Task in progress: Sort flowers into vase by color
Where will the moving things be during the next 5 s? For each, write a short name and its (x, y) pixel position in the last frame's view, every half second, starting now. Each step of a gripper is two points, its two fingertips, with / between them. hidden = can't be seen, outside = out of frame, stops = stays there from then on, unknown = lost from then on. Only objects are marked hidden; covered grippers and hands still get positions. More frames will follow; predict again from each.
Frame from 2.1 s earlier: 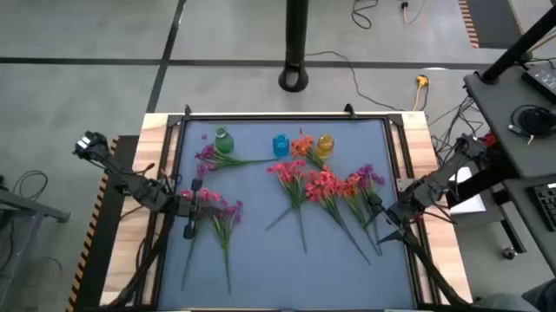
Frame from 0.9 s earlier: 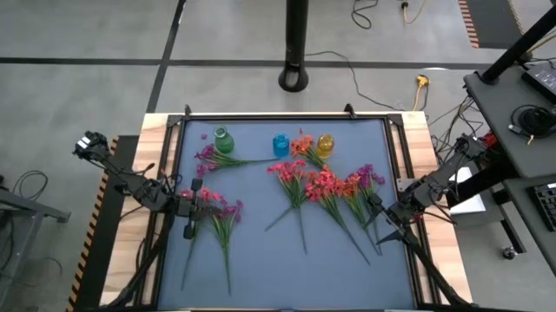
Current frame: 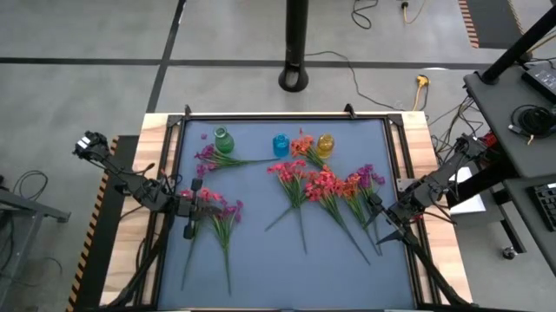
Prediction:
robot's left gripper: (221, 212)/(221, 212) (221, 212)/(221, 212) (221, 212)/(221, 212) (219, 211)/(219, 211) (210, 194)/(210, 194) (212, 176)/(212, 176) (211, 173)/(211, 173) (213, 196)/(213, 196) (210, 171)/(210, 171) stops
robot's right gripper: (374, 246)/(362, 232) (374, 246)/(362, 232) (373, 246)/(362, 232) (373, 243)/(366, 230) (386, 227)/(376, 209) (364, 190)/(360, 175) (338, 198)/(338, 180) (329, 197)/(329, 182) (309, 209)/(311, 196) (304, 197)/(309, 185) (302, 207)/(306, 194)

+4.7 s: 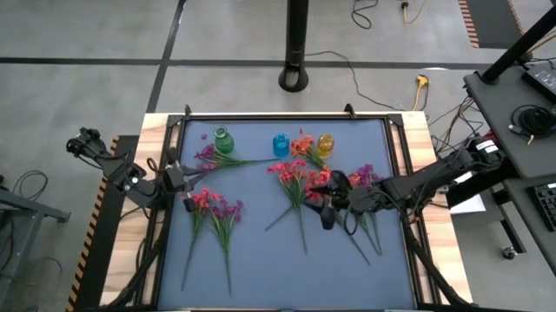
pink flower bunch: (293, 189) (293, 189) (293, 189) (293, 189) (291, 188) (289, 188) (286, 189) (282, 190) (271, 193) (259, 190) (248, 154)
robot's right gripper: (303, 202)/(308, 190) (300, 207)/(305, 194) (286, 193)/(295, 184) (285, 194)/(298, 185) (286, 197)/(300, 188) (286, 195)/(296, 188) (285, 194)/(290, 190) (279, 198)/(288, 190) (273, 205)/(279, 197) (262, 200)/(262, 199) (249, 165)/(249, 164)

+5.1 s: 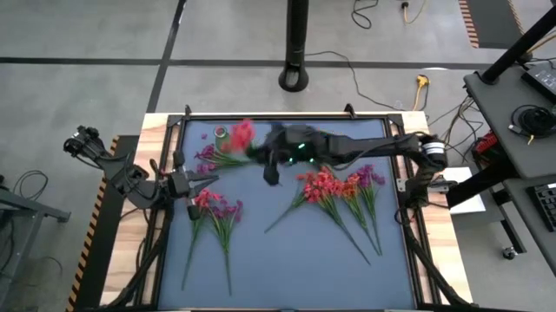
pink flower bunch: (246, 145) (268, 101) (239, 87) (222, 88) (220, 88) (217, 88) (214, 92) (213, 95) (218, 108) (222, 111) (222, 114)
robot's left gripper: (219, 178)/(219, 178) (215, 168)/(215, 168) (203, 153)/(203, 153) stops
robot's right gripper: (248, 150)/(248, 150) (258, 109)/(258, 108) (230, 95)/(230, 94) (217, 93)/(217, 92) (214, 97)/(214, 96) (213, 92)/(213, 91) (208, 100)/(209, 99) (209, 102)/(210, 99) (212, 118)/(216, 107) (218, 129)/(224, 113) (234, 131)/(240, 115)

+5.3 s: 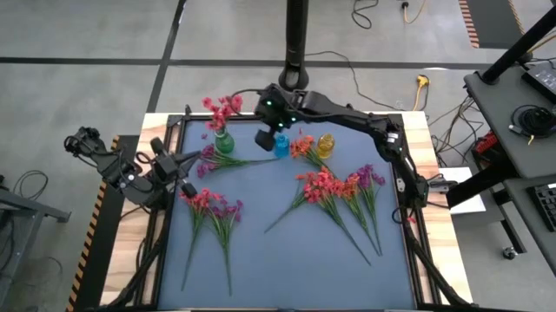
purple flower bunch: (225, 229) (225, 229) (225, 229) (225, 229) (225, 229) (225, 229) (225, 229) (225, 229) (226, 228) (232, 230) (239, 231)
pink flower bunch: (197, 219) (197, 219) (197, 219) (197, 219) (197, 219) (197, 219) (197, 219) (197, 219) (197, 219) (213, 214) (230, 209)
robot's left gripper: (202, 153)/(202, 153) (214, 178)/(214, 178) (227, 196)/(227, 197) (233, 219)/(233, 219) (206, 241)/(206, 241) (198, 239)/(202, 241) (194, 237)/(202, 241) (216, 248)/(223, 253) (223, 247)/(231, 252) (222, 246)/(226, 249) (222, 247)/(222, 247)
robot's right gripper: (257, 139)/(264, 125) (284, 175)/(290, 159) (304, 197)/(307, 179) (323, 220)/(326, 203) (325, 232)/(327, 213) (323, 232)/(324, 213) stops

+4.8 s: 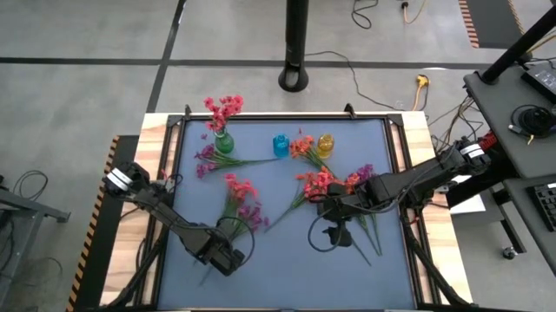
purple flower bunch: (238, 231) (239, 226) (231, 201) (243, 196) (264, 208) (267, 199) (271, 194) (271, 190) (273, 194) (273, 183) (276, 147)
robot's left gripper: (224, 246)/(224, 247) (216, 247)/(216, 247) (218, 225)/(218, 225) (231, 222)/(231, 222) (264, 226)/(264, 226) (267, 208)/(267, 208) (269, 203)/(269, 203) (269, 202)/(269, 202) (267, 196)/(268, 200) (262, 193)/(266, 204) (249, 196)/(252, 207)
robot's right gripper: (323, 232)/(322, 213) (323, 232)/(322, 213) (323, 232)/(322, 213) (297, 228)/(294, 207) (292, 218)/(291, 196) (278, 213)/(278, 191) (262, 208)/(263, 187) (258, 201)/(259, 191) (259, 197)/(259, 196) (259, 185)/(259, 184) (265, 140)/(265, 140)

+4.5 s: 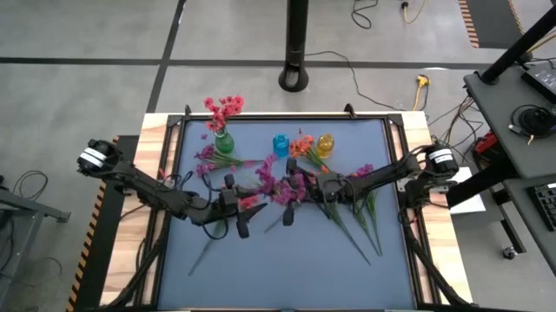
purple flower bunch: (273, 185) (276, 150) (279, 114) (281, 94) (280, 94) (279, 95) (280, 97) (282, 102) (278, 107) (270, 111) (270, 112)
robot's left gripper: (263, 192)/(267, 203) (250, 196)/(253, 207) (243, 195)/(246, 206) (243, 196)/(247, 206) (243, 197)/(246, 207) (241, 197)/(245, 207) (241, 197)/(244, 207) (241, 197)/(245, 207) (241, 197)/(245, 207) (239, 197)/(243, 206) (248, 200)/(251, 209)
robot's right gripper: (259, 187)/(259, 186) (264, 144)/(265, 144) (278, 104)/(278, 104) (273, 108)/(273, 107) (272, 110)/(273, 110) (273, 111)/(273, 111) (273, 113)/(273, 112) (275, 117)/(275, 117) (276, 127)/(280, 121) (285, 135)/(292, 124) (297, 150)/(302, 138)

